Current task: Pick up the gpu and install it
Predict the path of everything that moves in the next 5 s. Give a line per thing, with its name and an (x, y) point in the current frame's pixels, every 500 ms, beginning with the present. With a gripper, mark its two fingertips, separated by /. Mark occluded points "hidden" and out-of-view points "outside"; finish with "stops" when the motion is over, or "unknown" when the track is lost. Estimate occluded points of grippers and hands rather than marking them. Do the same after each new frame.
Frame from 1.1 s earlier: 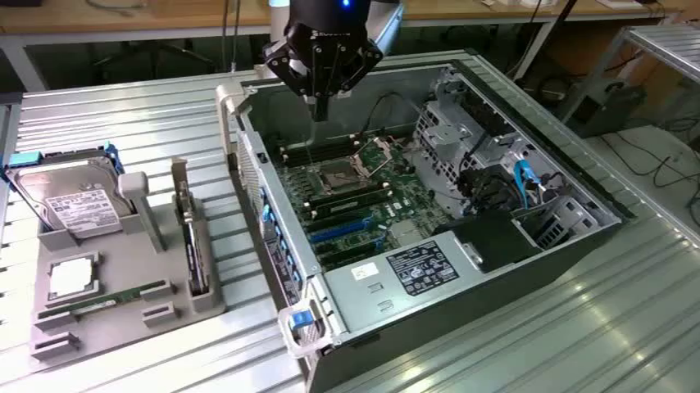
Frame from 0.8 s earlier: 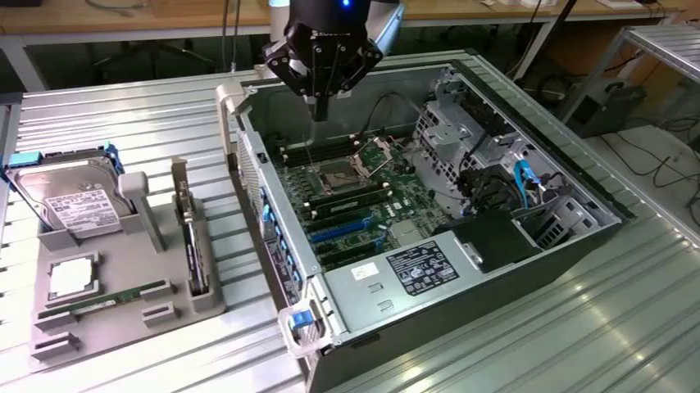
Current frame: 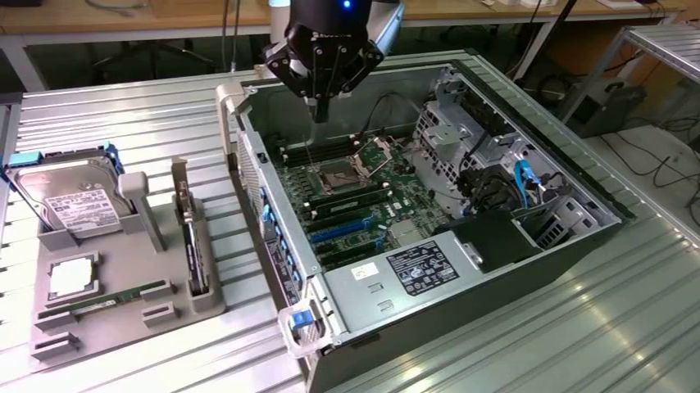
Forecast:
gripper: (320, 118)/(319, 119) (311, 125)/(311, 125) (277, 137)/(277, 137) (247, 150)/(247, 150) (227, 159)/(226, 159) (197, 177)/(197, 177) (186, 186)/(185, 186) (186, 186)/(185, 186) (186, 186)/(185, 186) (186, 186)/(185, 186) (198, 184)/(172, 189)

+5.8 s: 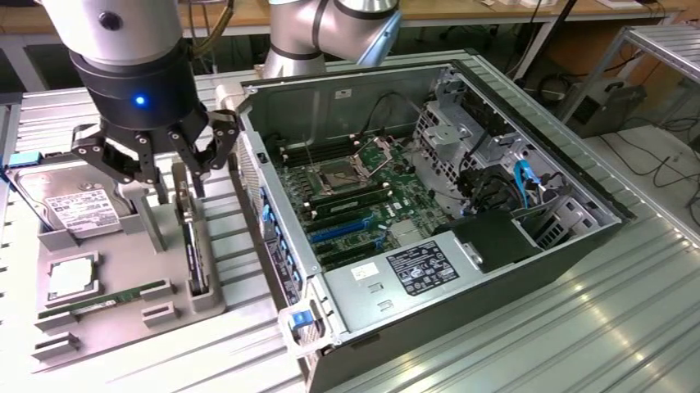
gripper: (200, 194)/(169, 200) (202, 204)/(171, 209) (204, 212)/(174, 218) (206, 220)/(176, 226) (207, 225)/(178, 231) (206, 228)/(178, 234) (204, 231)/(177, 237) (203, 235)/(175, 240) stops

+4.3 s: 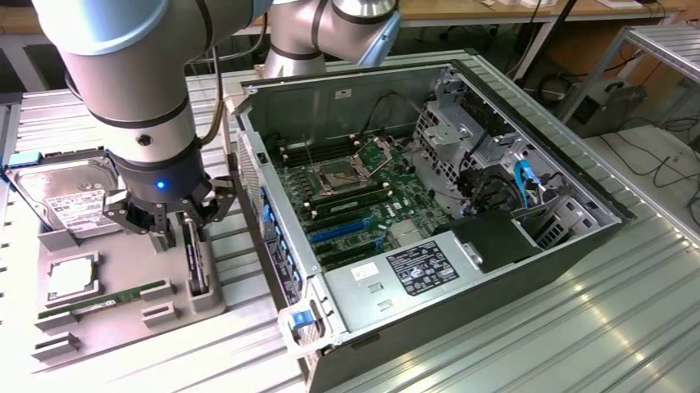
graphics card with black fan: (191, 239) (191, 239) (190, 240) (190, 240) (189, 240) (189, 240) (189, 240) (188, 238) (186, 231) (184, 225) (181, 219)
gripper: (203, 239)/(176, 244) (203, 238)/(176, 243) (202, 239)/(176, 244) (199, 240)/(180, 244) (196, 241)/(183, 243) (196, 241)/(183, 243) (196, 241)/(183, 243) (196, 241)/(183, 243) (196, 241)/(183, 243) (191, 227)/(177, 230) (189, 214)/(174, 218)

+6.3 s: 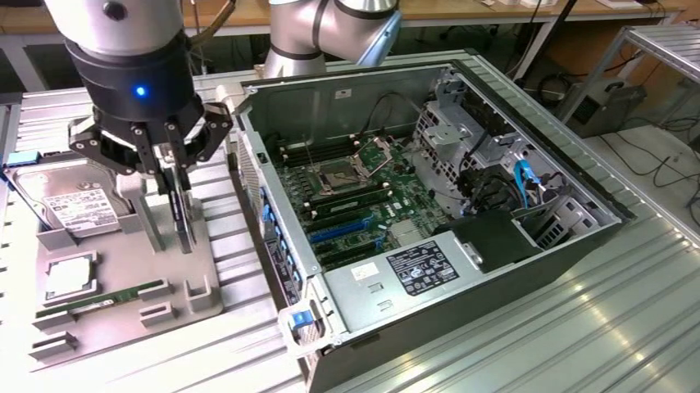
graphics card with black fan: (177, 195) (180, 182) (183, 169) (204, 149) (230, 128) (259, 126) (288, 124) (318, 122) (344, 122) (364, 123) (382, 124)
gripper: (185, 186)/(168, 189) (185, 174)/(168, 177) (191, 160)/(173, 163) (204, 143)/(186, 146) (239, 113)/(220, 116) (269, 103)/(250, 105) (294, 99)/(277, 102) (323, 101)/(307, 103) (347, 103)/(332, 105) (369, 105)/(356, 107) (393, 111)/(381, 113)

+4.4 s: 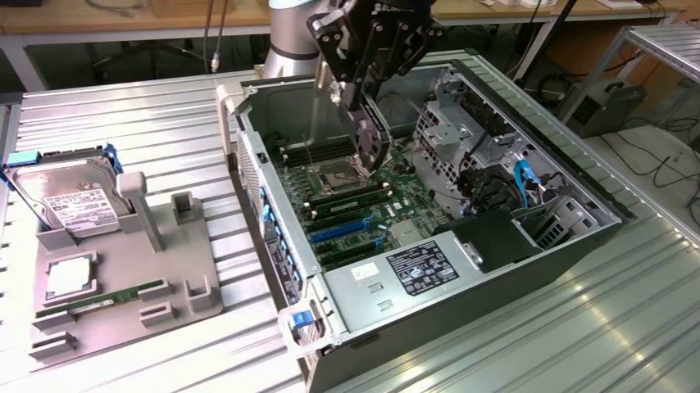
graphics card with black fan: (360, 122) (379, 124) (387, 125) (389, 126) (389, 126) (389, 126) (388, 125) (386, 125) (383, 124) stops
gripper: (364, 105)/(351, 107) (391, 110)/(379, 112) (398, 115)/(386, 117) (398, 116)/(386, 118) (398, 116)/(386, 118) (398, 116)/(386, 118) (398, 116)/(386, 118) (396, 116)/(385, 120) (394, 117)/(384, 122) stops

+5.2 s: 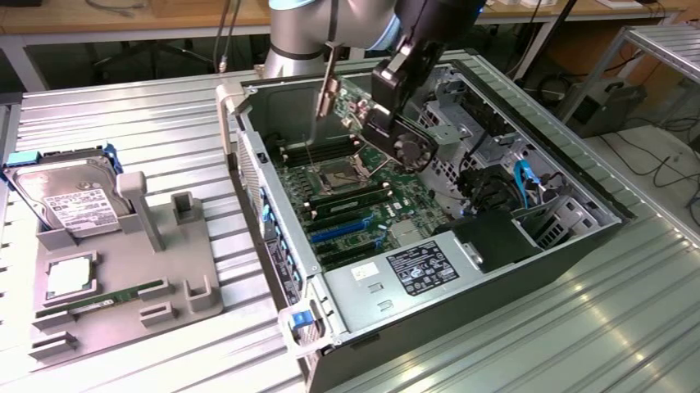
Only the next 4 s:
graphics card with black fan: (376, 124) (375, 126) (373, 128) (372, 130) (372, 132) (373, 133) (375, 135) stops
gripper: (390, 120)/(383, 126) (388, 121)/(383, 128) (387, 122)/(383, 130) (386, 124)/(384, 132) (386, 125)/(385, 134) (386, 127)/(387, 136) (388, 128)/(389, 137) stops

